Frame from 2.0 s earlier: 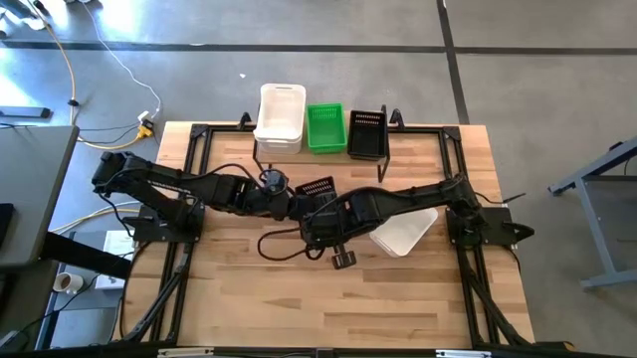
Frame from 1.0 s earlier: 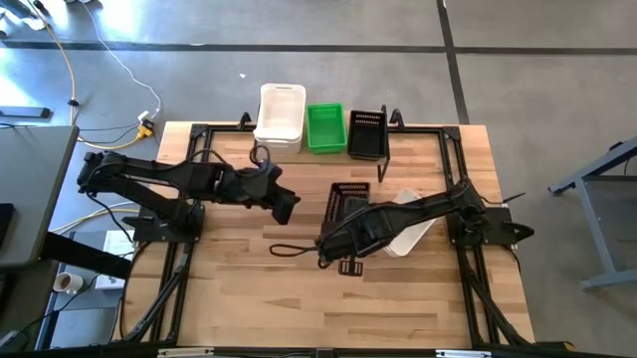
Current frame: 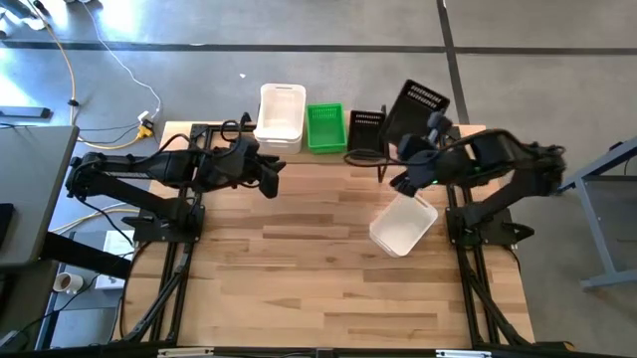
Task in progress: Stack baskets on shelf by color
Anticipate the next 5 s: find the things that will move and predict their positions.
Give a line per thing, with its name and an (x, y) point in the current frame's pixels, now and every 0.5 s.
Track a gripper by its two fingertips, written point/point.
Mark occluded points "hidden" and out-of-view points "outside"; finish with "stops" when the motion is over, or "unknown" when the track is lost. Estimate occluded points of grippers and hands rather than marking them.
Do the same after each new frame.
black slotted basket: (413, 114) (394, 113) (374, 122) (369, 125) stops
robot's left gripper: (280, 158)/(286, 163) (278, 149)/(284, 153) (276, 145)/(283, 149) (276, 145)/(283, 149) (276, 145)/(283, 150) (277, 146)/(283, 150) (276, 145)/(283, 149) (276, 144)/(282, 148) (275, 140)/(282, 146) (281, 150)/(286, 158) (285, 162)/(287, 170)
robot's right gripper: (397, 146)/(397, 146) (385, 143)/(385, 143) (372, 147)/(372, 147) (368, 149)/(368, 149) (367, 149)/(367, 149) (368, 148)/(368, 148) (369, 150)/(369, 144) (376, 149)/(377, 142) (384, 159)/(387, 153) (386, 192)/(392, 189) (411, 208)/(418, 208)

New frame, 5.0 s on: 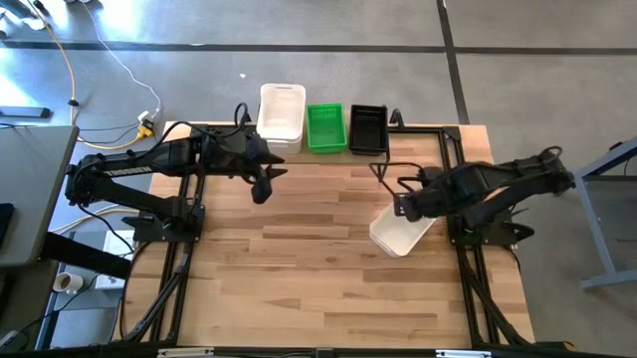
white plastic basket: (403, 223) (403, 223) (403, 223) (403, 223) (402, 222) (381, 227) (350, 214) (323, 199) (310, 195) (305, 198) (301, 203)
robot's left gripper: (285, 162)/(287, 170) (285, 163)/(287, 171) (285, 164)/(287, 172) (285, 164)/(287, 172) (286, 164)/(287, 172) (286, 164)/(287, 172) (278, 180)/(279, 188) (278, 206)/(279, 215) (287, 222)/(287, 231) (302, 230)/(303, 239) (303, 237)/(304, 246)
robot's right gripper: (411, 208)/(418, 208) (413, 228)/(421, 229) (408, 243)/(416, 244) (406, 247)/(414, 248) (409, 246)/(416, 248) (402, 248)/(403, 248) (371, 232)/(371, 232) (348, 213)/(348, 213) (333, 205)/(333, 205) (330, 209)/(330, 209) (327, 213)/(327, 213)

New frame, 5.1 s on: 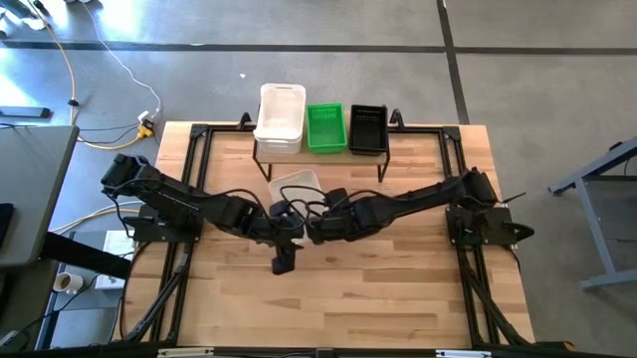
white plastic basket: (301, 204) (295, 205) (289, 207) (293, 206) (294, 205) (289, 188) (284, 158) (277, 119) (271, 81) (274, 85) (276, 92)
robot's left gripper: (302, 238)/(303, 246) (299, 240)/(299, 249) (297, 240)/(298, 248) (295, 246)/(295, 247) (287, 245)/(287, 245) (281, 232)/(281, 232) (270, 184)/(270, 184) (263, 137)/(263, 137) (261, 122)/(261, 122) (263, 118)/(263, 118) (265, 129)/(265, 129)
robot's right gripper: (327, 216)/(327, 216) (319, 215)/(319, 215) (316, 224)/(316, 224) (313, 225)/(318, 224) (316, 221)/(324, 218) (334, 195)/(342, 192) (337, 188)/(346, 185) (342, 180)/(351, 177) (351, 165)/(360, 162) (358, 146)/(367, 142) (361, 140)/(370, 136)

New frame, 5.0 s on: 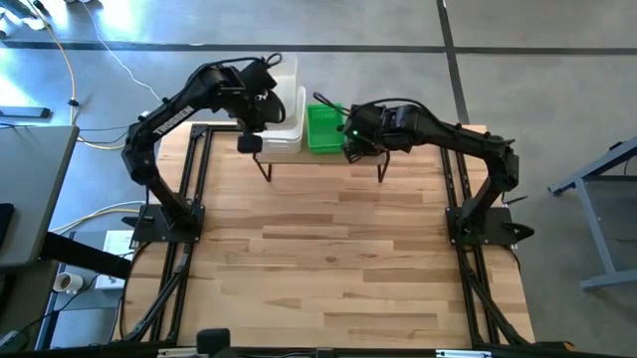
white plastic basket: (276, 92) (278, 99) (278, 103) (276, 103) (280, 109) stops
robot's left gripper: (265, 129)/(265, 129) (267, 138)/(267, 138) (267, 140)/(267, 140) (265, 136)/(265, 137) (268, 131)/(268, 138) (266, 131)/(266, 141) (262, 129)/(262, 138) (276, 138)/(276, 147) (287, 158)/(286, 167) (290, 161)/(290, 170) (278, 165)/(278, 174)
robot's right gripper: (361, 140)/(370, 136) (363, 136)/(370, 131) (364, 136)/(372, 131) (364, 137)/(371, 132) (364, 137)/(371, 132) (363, 138)/(371, 132) (358, 138)/(365, 133) (341, 131)/(348, 125) (329, 99)/(336, 94) (328, 144)/(333, 137) (322, 157)/(327, 151)

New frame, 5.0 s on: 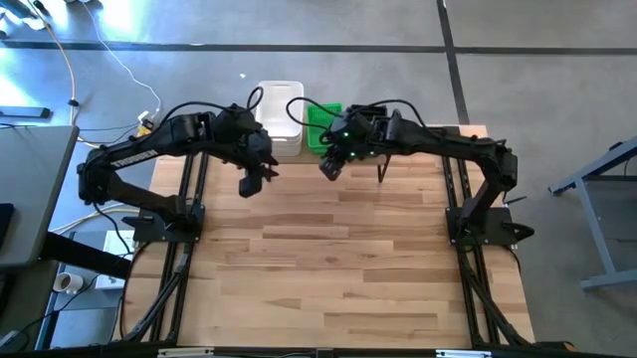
robot's left gripper: (278, 165)/(278, 174) (277, 165)/(277, 174) (277, 165)/(277, 174) (272, 168)/(272, 177) (260, 180)/(259, 190) (245, 190)/(245, 199) (244, 194)/(243, 203) (254, 204)/(253, 211) stops
robot's right gripper: (322, 157)/(327, 151) (322, 153)/(328, 148) (318, 150)/(323, 145) (318, 154)/(324, 148) (316, 157)/(321, 151) (309, 164)/(314, 158) (320, 158)/(324, 151) (365, 143)/(370, 134) (420, 144)/(424, 136) (413, 176)/(416, 168) (403, 196)/(404, 188)

